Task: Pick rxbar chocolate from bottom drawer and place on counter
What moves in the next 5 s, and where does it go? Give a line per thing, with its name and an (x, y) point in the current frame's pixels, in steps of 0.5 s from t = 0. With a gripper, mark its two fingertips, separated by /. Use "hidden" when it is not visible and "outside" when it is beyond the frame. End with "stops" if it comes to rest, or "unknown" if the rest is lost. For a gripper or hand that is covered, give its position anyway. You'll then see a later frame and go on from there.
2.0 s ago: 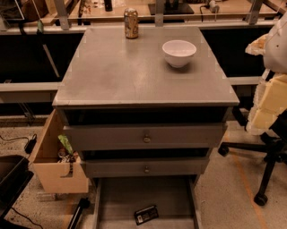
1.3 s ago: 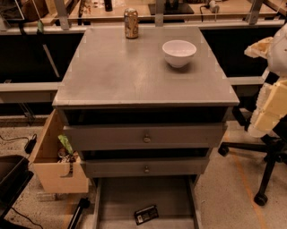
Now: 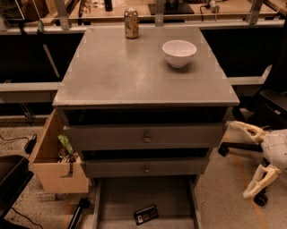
robot gripper: (230, 124)/(244, 195) (228, 124)/(244, 196) (225, 125)/(241, 195) (213, 140)/(224, 200) (207, 154)/(214, 207) (206, 163)/(212, 214) (206, 165)/(211, 215) (193, 170)/(198, 218) (171, 179)/(178, 224) (165, 182)/(173, 226) (160, 186)/(168, 227)

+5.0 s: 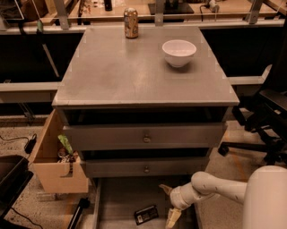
robot gripper: (160, 186)/(168, 227) (151, 187)/(163, 227) (146, 188)/(159, 227) (145, 191)/(158, 227) (146, 196)/(160, 227) (143, 196)/(156, 227) (142, 195)/(154, 227) (141, 195)/(151, 227) (140, 199)/(146, 227) (139, 204)/(142, 218) (139, 208)/(141, 218)

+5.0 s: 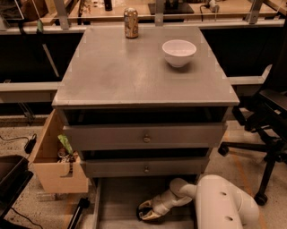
black chocolate RXBAR: (147, 213) (148, 210) (152, 207) (163, 201) (177, 191) (174, 189) (173, 184) (175, 162) (178, 134) (169, 102) (152, 70)
robot gripper: (139, 208)/(141, 218) (140, 206)/(142, 215) (143, 202)/(145, 212) (154, 194)/(154, 205) (167, 184)/(167, 195) (164, 182)/(164, 194) (161, 176)/(161, 187) (165, 153)/(164, 165) (169, 124)/(167, 136) (159, 90)/(158, 104) (139, 55)/(138, 71)

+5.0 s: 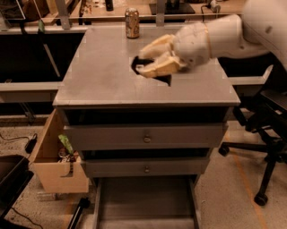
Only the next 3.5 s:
black chocolate RXBAR: (152, 70) (132, 55) (126, 51) (124, 56) (117, 62) (113, 57) (109, 52) (109, 50)
robot gripper: (139, 55)/(138, 71) (119, 42)/(119, 57) (112, 38)/(113, 53) (110, 44)/(110, 57) (105, 51)/(102, 61) (102, 45)/(99, 55) (98, 40)/(95, 50) (99, 38)/(96, 47)

